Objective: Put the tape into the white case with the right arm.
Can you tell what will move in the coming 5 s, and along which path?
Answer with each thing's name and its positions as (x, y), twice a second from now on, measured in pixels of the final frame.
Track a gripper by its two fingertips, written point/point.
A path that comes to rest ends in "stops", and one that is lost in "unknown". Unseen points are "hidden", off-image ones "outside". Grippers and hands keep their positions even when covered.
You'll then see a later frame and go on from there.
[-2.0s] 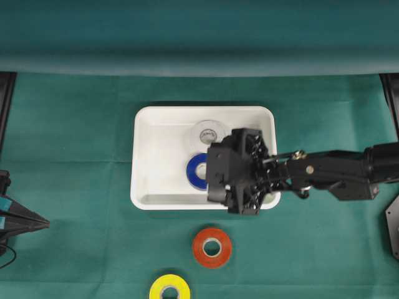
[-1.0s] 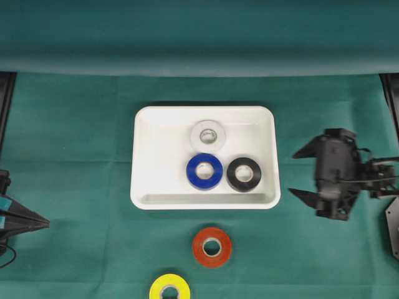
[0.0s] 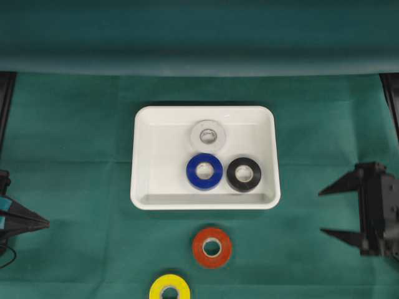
yellow tape roll: (170, 294) (170, 294) (170, 294) (170, 294) (170, 294) (170, 294) (170, 294) (170, 294) (169, 292) (167, 282) (163, 271)
right gripper: (318, 194)/(320, 230) (318, 217)/(325, 252) (285, 230)/(293, 266) (253, 243)/(260, 279) (217, 259)/(226, 295) (178, 282)/(189, 298) (166, 291)/(176, 298) (163, 294)/(170, 298) (162, 294)/(166, 298) (165, 285)/(168, 296) (163, 277)/(165, 289)

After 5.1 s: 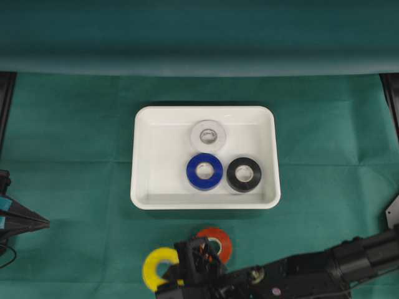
yellow tape roll: (163, 269) (164, 211) (166, 153) (168, 151) (170, 149) stops
right gripper: (162, 276)/(165, 288) (165, 218)/(166, 229) (167, 160)/(168, 171) (168, 156)/(168, 168) (169, 153)/(169, 167) (176, 148)/(176, 166) (216, 140)/(214, 173) (268, 150)/(266, 183) (306, 159)/(301, 191) (321, 165)/(317, 197) (317, 187)/(317, 222)

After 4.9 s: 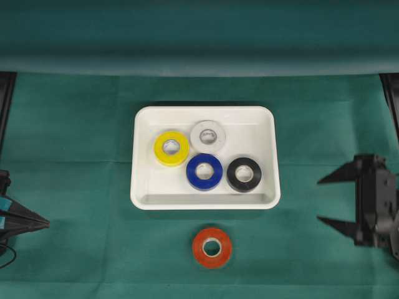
red tape roll: (212, 248) (212, 248) (212, 248) (212, 248) (212, 248) (212, 248) (212, 247) (212, 247) (212, 241) (211, 232) (211, 223)
right gripper: (317, 183)/(317, 217) (316, 205)/(321, 240) (299, 221)/(307, 256) (257, 227)/(264, 263) (217, 233)/(225, 267) (208, 237)/(216, 267) (207, 241)/(213, 264) (207, 246)/(210, 261) (207, 242)/(210, 254) (209, 234)/(211, 246) (210, 226)/(212, 238)

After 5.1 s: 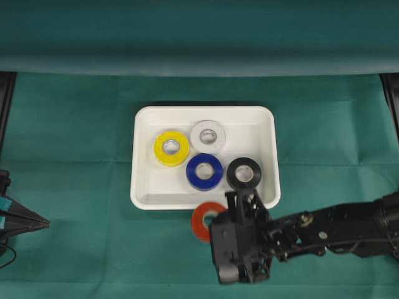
red tape roll: (211, 222) (229, 171) (242, 145) (245, 141) (245, 138) (243, 138) stops
right gripper: (210, 225)/(212, 237) (228, 175)/(228, 186) (241, 149)/(240, 161) (244, 145)/(242, 156) (245, 141)/(243, 158) (260, 142)/(255, 169) (297, 150)/(291, 181) (314, 175)/(312, 206) (313, 208)/(319, 240) (312, 240)/(325, 273) (281, 261)/(296, 283)

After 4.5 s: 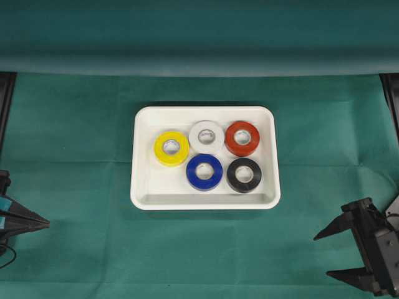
teal tape roll: hidden hidden hidden hidden hidden hidden hidden hidden hidden (161, 257) (163, 237)
right gripper: (313, 239)/(326, 273) (283, 260)/(297, 282) (253, 282)/(268, 292) (228, 298)/(244, 298) outside outside outside outside outside (160, 260)/(162, 272) (162, 239)/(164, 251)

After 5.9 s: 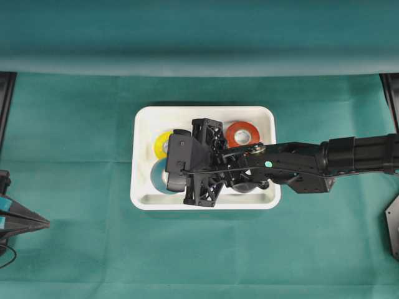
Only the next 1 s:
right gripper: (169, 176)/(170, 188) (168, 166)/(169, 188) (187, 156)/(187, 188)

